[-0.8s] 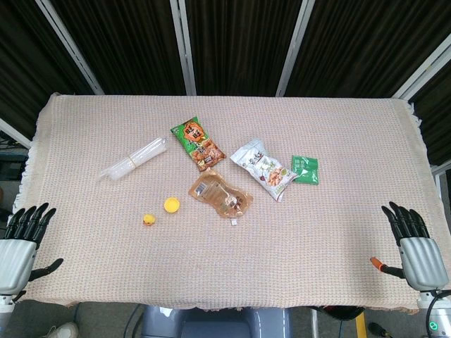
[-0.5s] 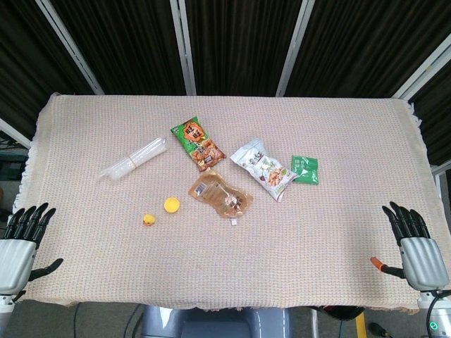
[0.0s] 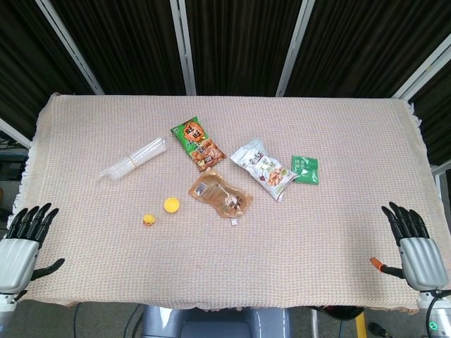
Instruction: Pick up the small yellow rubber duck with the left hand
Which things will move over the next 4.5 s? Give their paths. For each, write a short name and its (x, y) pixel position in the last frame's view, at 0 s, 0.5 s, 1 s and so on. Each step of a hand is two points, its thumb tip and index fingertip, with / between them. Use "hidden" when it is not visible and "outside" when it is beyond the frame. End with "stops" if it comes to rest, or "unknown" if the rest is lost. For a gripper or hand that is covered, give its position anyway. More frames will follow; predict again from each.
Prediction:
small yellow rubber duck: (149, 220) (149, 220) (149, 220) (149, 220) (147, 220) (151, 217) (163, 209) (171, 205) stops
left robot hand: (64, 260)/(58, 209) (98, 247)/(98, 212) (127, 235)/(131, 210) (144, 229)/(149, 206) (147, 229)/(152, 209) (152, 224)/(155, 206) (164, 216)/(167, 199) (172, 212)/(176, 193) (172, 208)/(179, 182) (130, 226)/(137, 183)

